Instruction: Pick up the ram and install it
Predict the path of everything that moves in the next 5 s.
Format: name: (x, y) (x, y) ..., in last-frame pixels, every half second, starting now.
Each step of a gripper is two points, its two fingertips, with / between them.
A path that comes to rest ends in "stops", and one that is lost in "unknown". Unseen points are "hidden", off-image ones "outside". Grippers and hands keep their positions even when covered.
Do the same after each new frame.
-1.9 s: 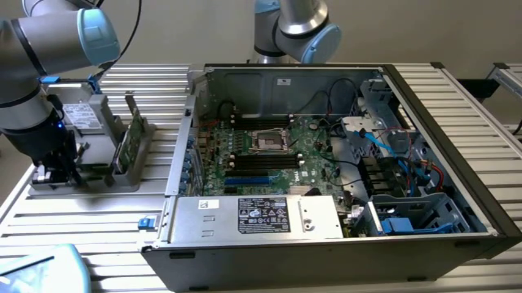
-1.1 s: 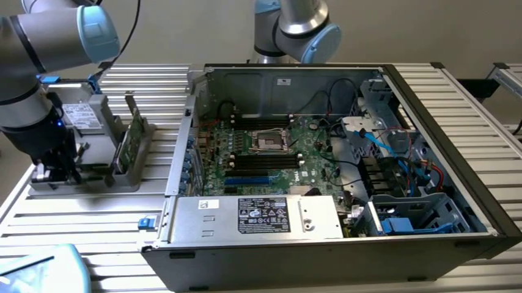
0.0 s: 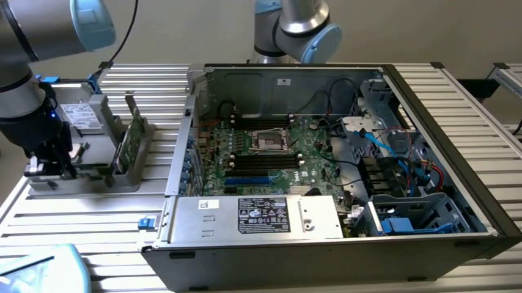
green RAM stick: (67, 172) (63, 169) (58, 164) (54, 159) (52, 156) (51, 153) (52, 151) (55, 150) (61, 148) (70, 146) (80, 142)
gripper: (69, 175)/(68, 177) (65, 171)/(65, 172) (59, 163)/(58, 165) (56, 160)/(56, 161) (56, 156)/(55, 158) (58, 154)/(57, 155) (60, 151)/(59, 153) (63, 149)/(62, 151) (70, 148)/(69, 150) (80, 146)/(79, 148) (91, 142)/(90, 144)

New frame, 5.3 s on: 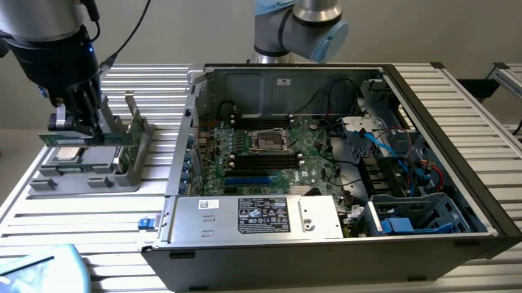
green RAM stick: (86, 139) (96, 133) (108, 128) (121, 124) (135, 120) (150, 116) (166, 114) (182, 112) (197, 110) (214, 109) (229, 108)
gripper: (97, 139)/(96, 141) (107, 133)/(106, 135) (118, 128)/(118, 130) (132, 123)/(132, 125) (146, 119)/(146, 121) (161, 116)/(161, 118) (176, 114)/(176, 116) (192, 112)/(192, 114) (207, 110)/(207, 112) (222, 109)/(223, 111) (237, 107)/(238, 109)

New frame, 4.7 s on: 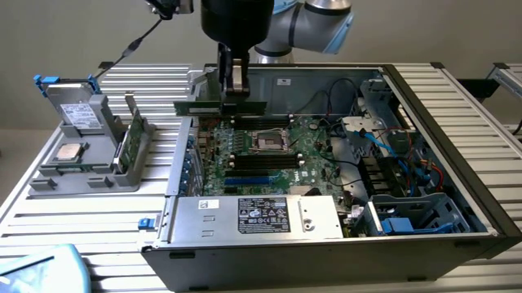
green RAM stick: (220, 108) (236, 108) (250, 109) (264, 113) (270, 116) (273, 119) (273, 121) stops
gripper: (228, 108)/(229, 110) (244, 107)/(244, 109) (258, 109)/(259, 111) (272, 112)/(273, 114) (278, 115)/(278, 117) (280, 119)/(281, 121) (279, 121)/(280, 123) stops

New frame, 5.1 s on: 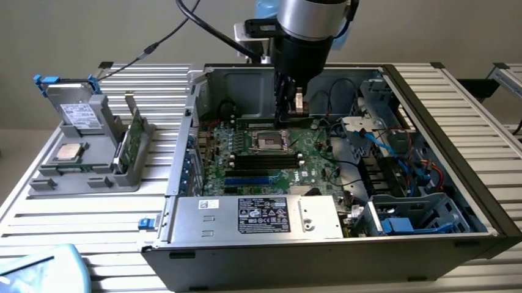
green RAM stick: (273, 125) (271, 127) (269, 128) (268, 130) (268, 131) stops
gripper: (280, 123)/(281, 125) (277, 126)/(277, 127) (274, 128)/(274, 129) (273, 129)/(274, 131) (273, 130)/(273, 132) stops

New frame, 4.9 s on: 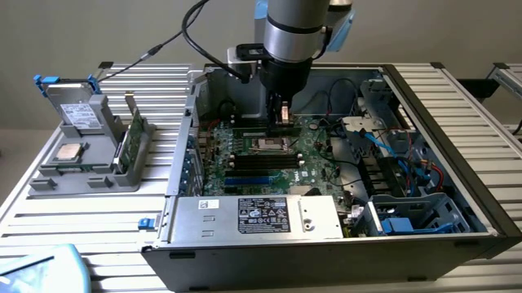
green RAM stick: (267, 133) (266, 137) (266, 140) (266, 143) (266, 146) (266, 149) (266, 151) stops
gripper: (271, 132)/(272, 134) (271, 135)/(271, 137) (271, 139)/(271, 140) (270, 142)/(271, 143) (270, 145)/(270, 146) (270, 148)/(270, 150) (270, 150)/(270, 151) (271, 151)/(271, 153) (271, 153)/(271, 154) stops

